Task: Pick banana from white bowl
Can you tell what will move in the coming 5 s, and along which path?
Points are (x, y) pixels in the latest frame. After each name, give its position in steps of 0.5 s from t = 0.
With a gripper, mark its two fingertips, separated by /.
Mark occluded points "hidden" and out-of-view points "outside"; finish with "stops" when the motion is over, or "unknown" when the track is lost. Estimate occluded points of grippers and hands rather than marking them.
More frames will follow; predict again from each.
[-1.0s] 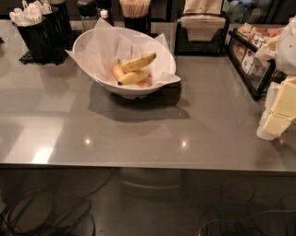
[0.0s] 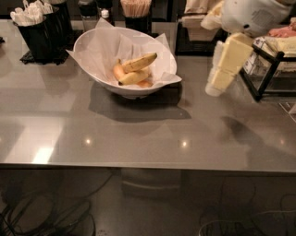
spotted yellow banana: (138, 62) (138, 62) (138, 62) (138, 62) (138, 62) (138, 62) (138, 62) (138, 62) (138, 63) (138, 60) (140, 55)
robot gripper: (212, 92)/(204, 24) (176, 69)/(165, 6) (168, 67)/(162, 8) (157, 69)/(157, 17) (145, 70)/(147, 25) (143, 76)/(148, 34) (142, 80)/(148, 40) (141, 80)/(147, 44) (140, 77)/(145, 51) (142, 71)/(145, 54) (144, 67)/(148, 50)

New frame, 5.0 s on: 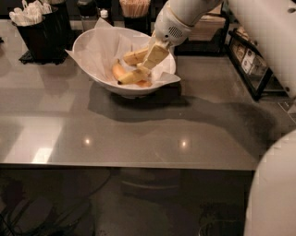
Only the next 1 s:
spotted yellow banana: (140, 55) (134, 67) (128, 78)
robot gripper: (144, 67)/(148, 50) (139, 81)/(143, 59) (134, 94)/(138, 68)

